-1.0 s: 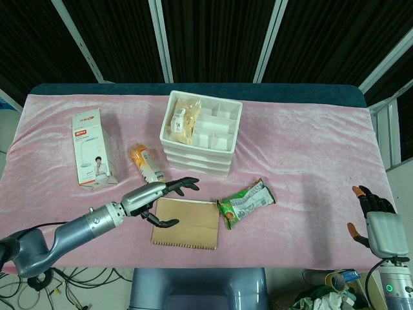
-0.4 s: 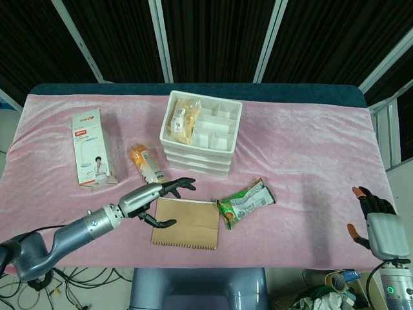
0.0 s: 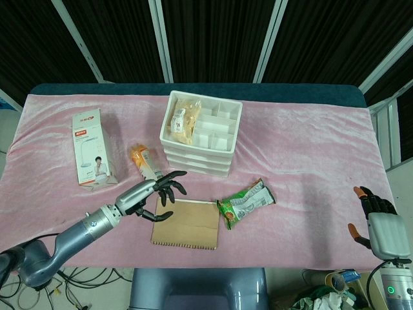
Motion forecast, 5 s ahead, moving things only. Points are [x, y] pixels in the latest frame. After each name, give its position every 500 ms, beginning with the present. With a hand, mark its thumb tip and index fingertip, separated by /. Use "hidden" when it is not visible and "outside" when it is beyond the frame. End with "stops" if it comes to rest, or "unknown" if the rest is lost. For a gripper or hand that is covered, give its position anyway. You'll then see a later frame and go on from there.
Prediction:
left robot hand: [172, 212]/[187, 172] [173, 201]/[184, 165] [184, 197]/[195, 163] [189, 194]/[199, 161] [192, 189]/[201, 157] [197, 191]/[206, 159] [197, 189]/[206, 158] [199, 189]/[209, 158] [199, 190]/[209, 159] [199, 192]/[208, 161] [199, 196]/[211, 165]

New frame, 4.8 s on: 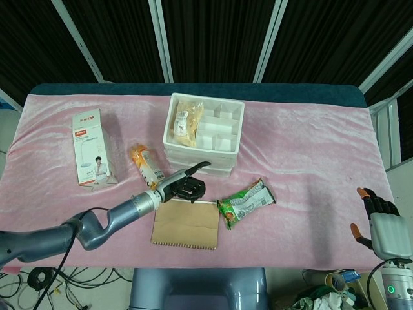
clear plastic drawer: [203, 145] [203, 147] [202, 149] [202, 153] [203, 157] [203, 161] [203, 167] [203, 171] stops
left robot hand: [199, 195]/[210, 163] [198, 198]/[211, 167] [196, 201]/[210, 170] [196, 204]/[210, 174] [195, 209]/[211, 178] [194, 214]/[211, 183] [194, 220]/[213, 189] [195, 226]/[216, 196] [193, 233]/[214, 202] [171, 233]/[191, 203] [146, 230]/[162, 200]

